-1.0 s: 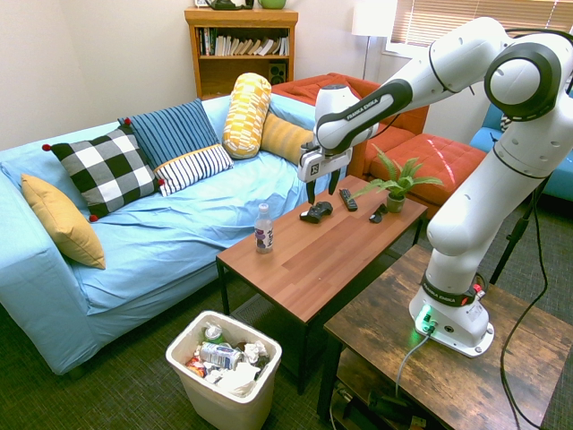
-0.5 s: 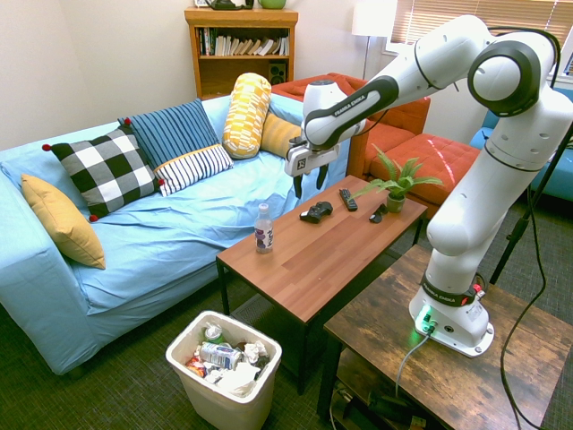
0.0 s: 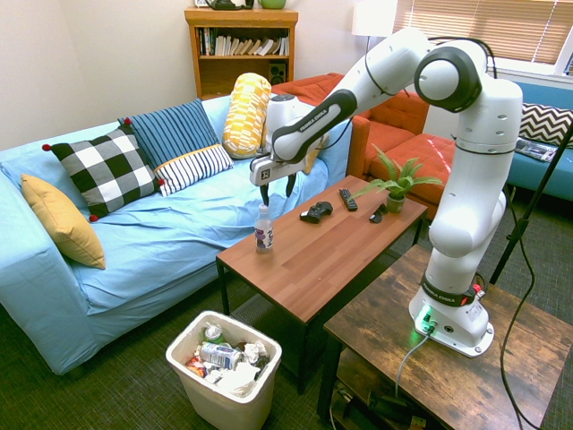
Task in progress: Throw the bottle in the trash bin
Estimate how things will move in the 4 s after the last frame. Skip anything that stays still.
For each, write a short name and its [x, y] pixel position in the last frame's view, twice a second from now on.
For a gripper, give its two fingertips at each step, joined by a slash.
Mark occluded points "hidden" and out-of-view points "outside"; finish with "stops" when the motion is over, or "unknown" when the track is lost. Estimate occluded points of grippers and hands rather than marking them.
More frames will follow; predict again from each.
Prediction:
clear plastic bottle with purple label: [264, 230] [264, 230] [264, 230] [264, 230] [265, 229] [260, 220] [248, 241] [235, 271] [221, 301]
robot gripper: [267, 206]/[288, 197] [254, 214]/[276, 205] [252, 219]/[274, 210] [253, 219]/[272, 211] [258, 216]/[270, 211] [254, 207]/[264, 203] [242, 229]/[252, 224] [227, 259]/[237, 251] [212, 288]/[223, 279]

